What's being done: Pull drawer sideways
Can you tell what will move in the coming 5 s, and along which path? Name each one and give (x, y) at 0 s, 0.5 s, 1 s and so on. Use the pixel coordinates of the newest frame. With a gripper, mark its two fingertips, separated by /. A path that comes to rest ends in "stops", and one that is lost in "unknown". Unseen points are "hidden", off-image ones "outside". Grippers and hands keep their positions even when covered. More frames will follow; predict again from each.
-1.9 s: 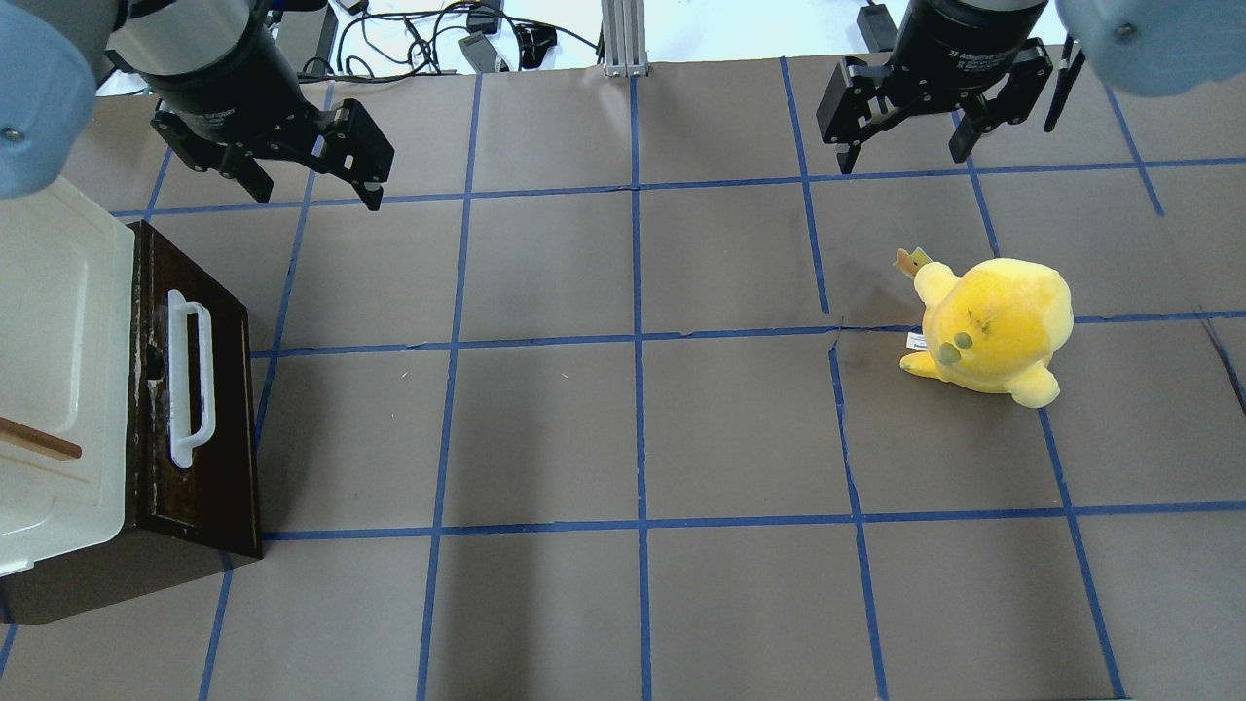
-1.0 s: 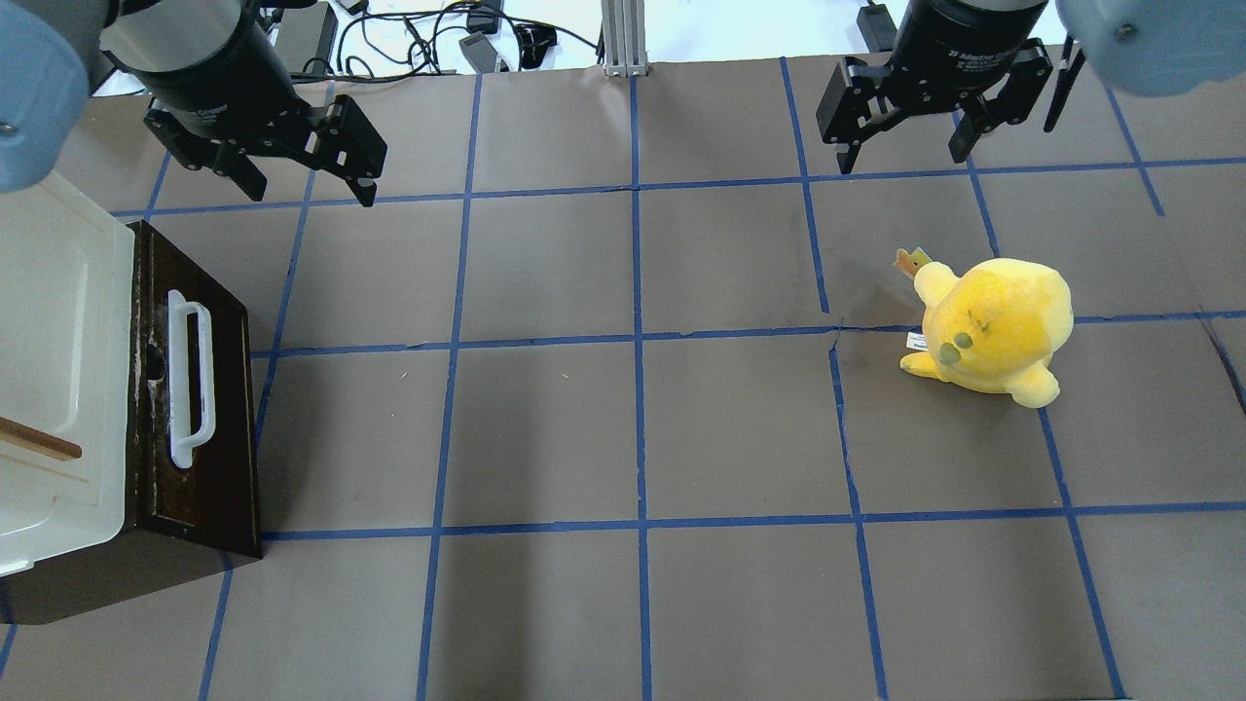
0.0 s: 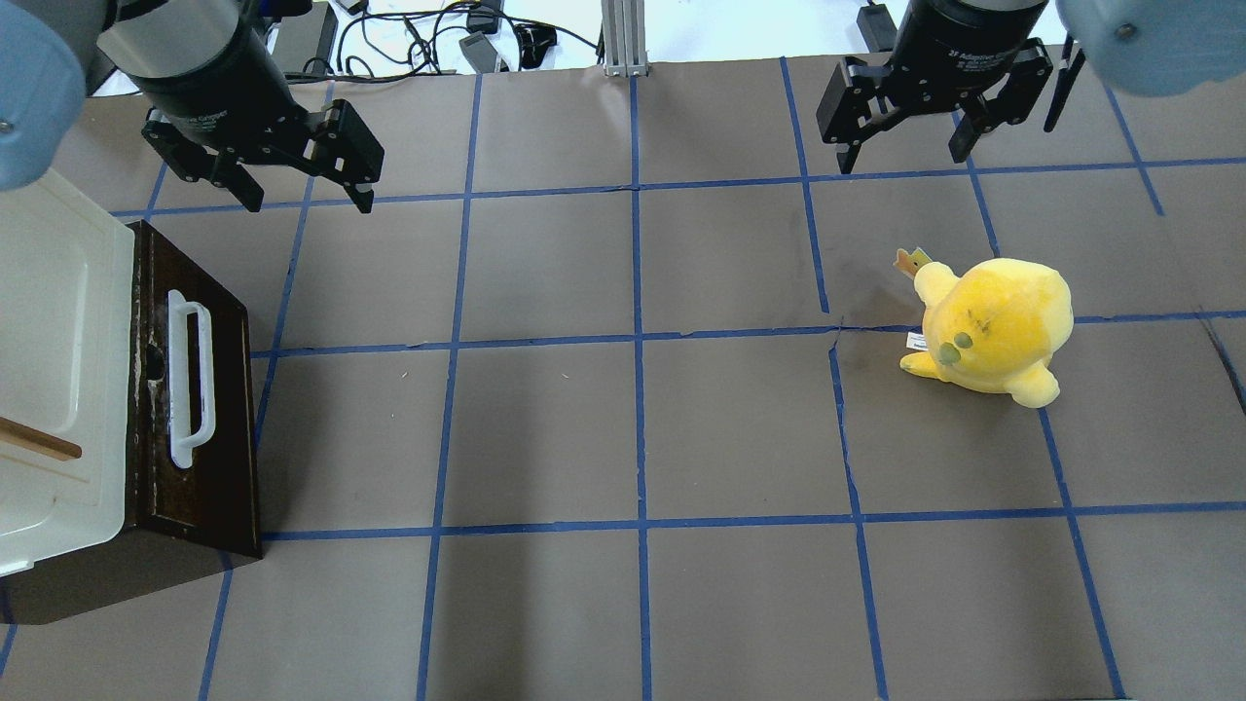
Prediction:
robot's left gripper: (265, 206)/(366, 205) (257, 205)/(358, 202) (254, 207)/(353, 204) (252, 238)/(349, 233) (235, 306)/(328, 297) (225, 338)/(315, 332) (222, 342)/(303, 338) (213, 338)/(272, 338) (190, 333)/(251, 336) (187, 340)/(246, 344) (191, 353)/(244, 357)

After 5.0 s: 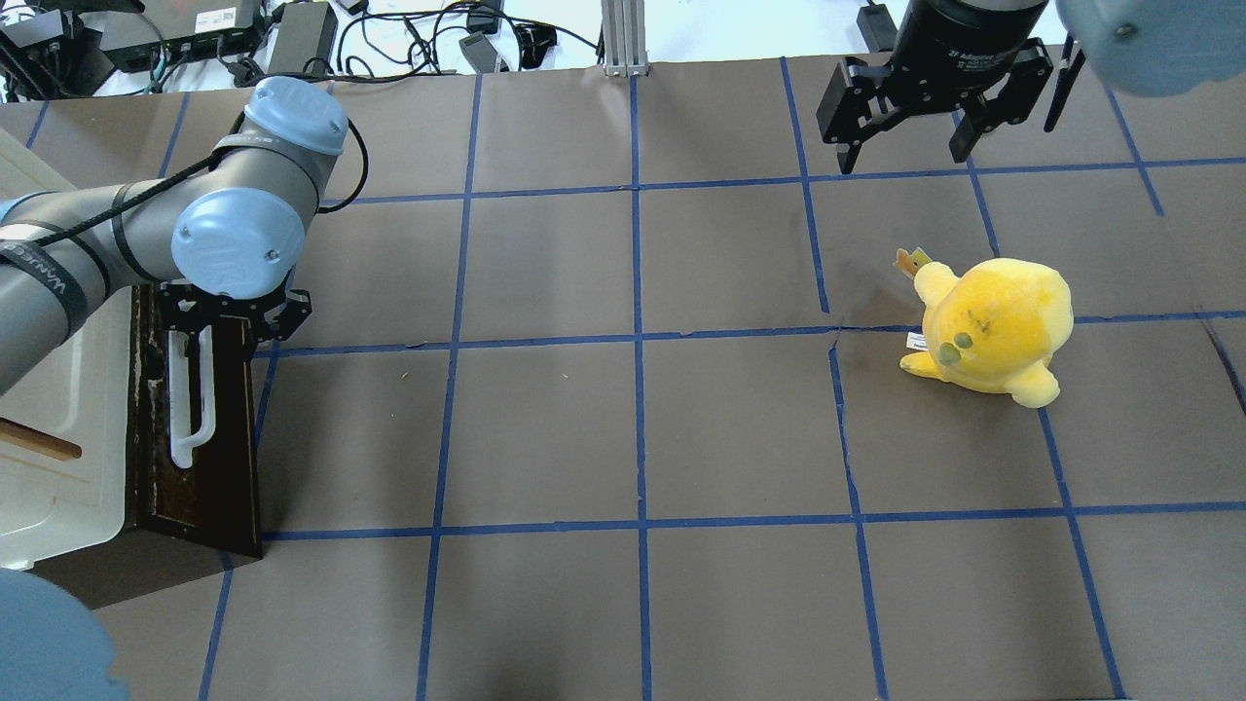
robot's left gripper: (191, 352)/(244, 356) (183, 364)/(235, 367) (193, 365)/(228, 366) (206, 364)/(215, 364) (206, 364)/(214, 364) (209, 363)/(218, 363) (212, 359)/(220, 359) stops

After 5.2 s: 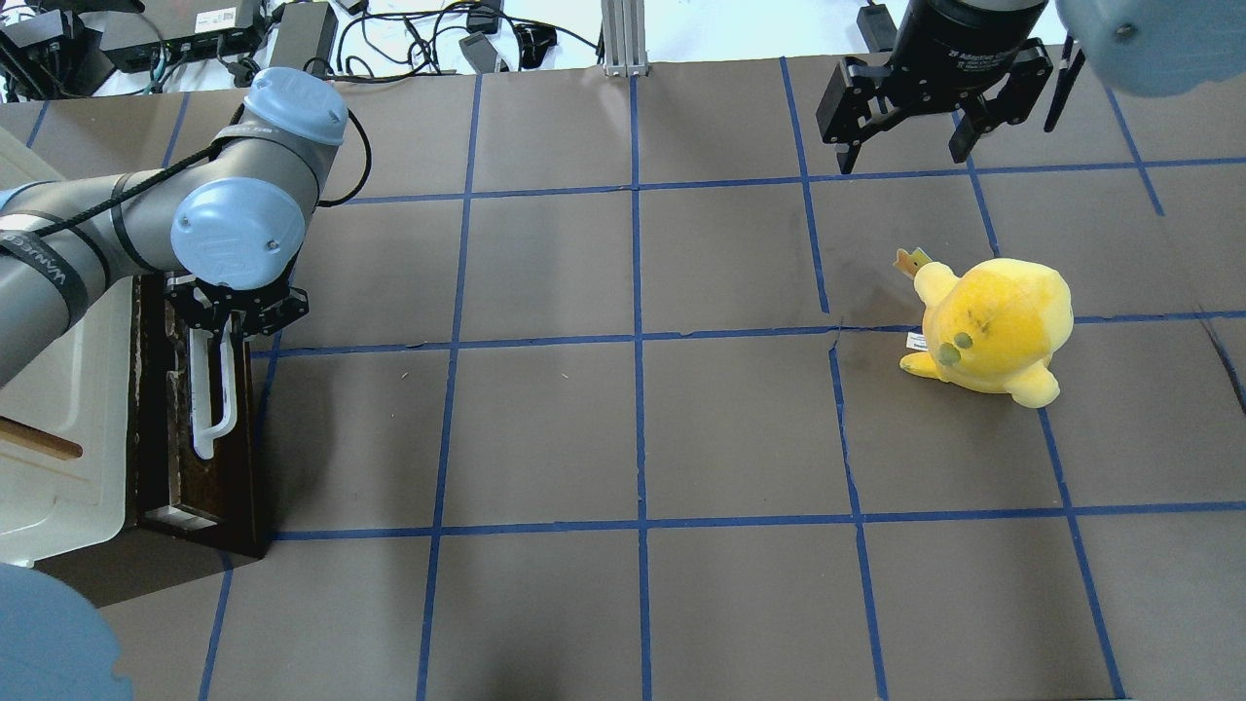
dark wooden drawer with white handle: (146, 386) (151, 380) (158, 380) (165, 380) (172, 379) (180, 378) (193, 375) (205, 374) (210, 374) (217, 373) (222, 372)
robot's left gripper: (216, 350)/(231, 352) (223, 341)/(238, 343) (233, 339)/(248, 341) (245, 339)/(260, 340) (253, 336)/(268, 338) (261, 335)/(275, 337) (275, 331)/(290, 332) (289, 324)/(303, 326) (297, 323)/(311, 324) (303, 321)/(317, 322) (310, 319)/(324, 320)

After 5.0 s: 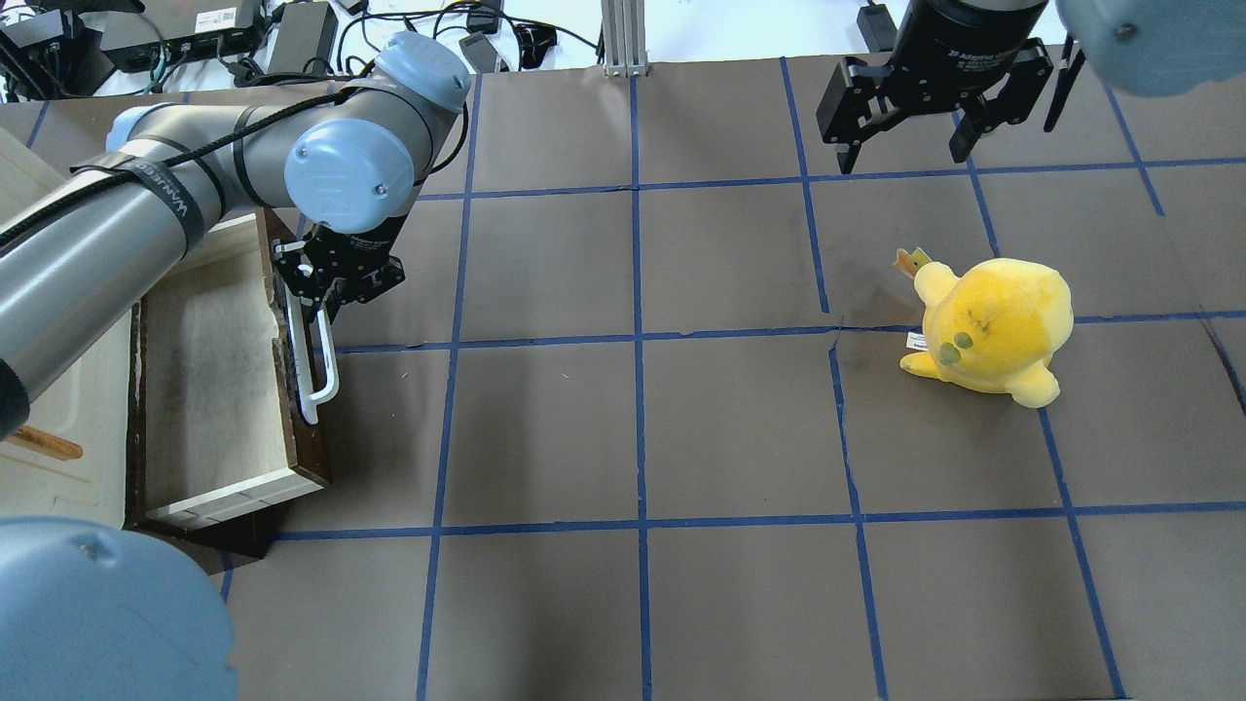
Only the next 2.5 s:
robot's left gripper: (309, 318)/(323, 320) (312, 317)/(328, 318) (305, 300)/(357, 304) (347, 256)/(436, 250) (332, 213)/(432, 211) (245, 188)/(348, 197)

